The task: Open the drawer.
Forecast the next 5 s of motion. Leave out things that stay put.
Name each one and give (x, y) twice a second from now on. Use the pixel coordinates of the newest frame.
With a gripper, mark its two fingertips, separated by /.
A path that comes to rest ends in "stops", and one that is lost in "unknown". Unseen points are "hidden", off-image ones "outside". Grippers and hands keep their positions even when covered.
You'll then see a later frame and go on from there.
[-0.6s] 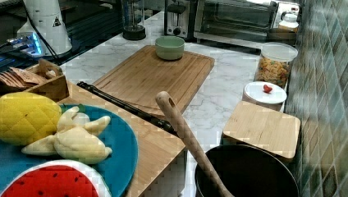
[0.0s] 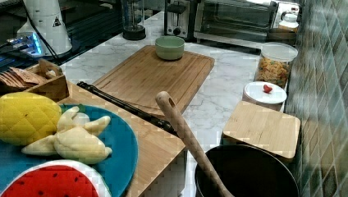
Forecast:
wooden drawer with black handle: (90, 147) (90, 147) (90, 147) (90, 147) (90, 147) (90, 147) (90, 146) (91, 146) (94, 143) (102, 137) (124, 121)
black robot gripper: outside outside (138, 64)/(167, 56) (134, 75)/(163, 66) (128, 93)/(156, 84) (123, 108)/(152, 99) (126, 111)/(156, 103) (129, 115)/(160, 106) (132, 114)/(163, 105) (139, 110)/(168, 101) (160, 96)/(187, 95)

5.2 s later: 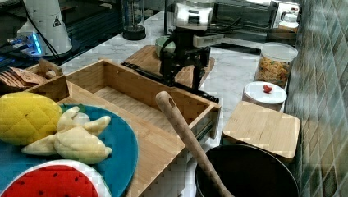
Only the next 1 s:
wooden drawer with black handle: (132, 115) (139, 110) (146, 105)
black robot gripper: (168, 90)/(195, 93) (174, 85)/(200, 89) (180, 80)/(205, 86)

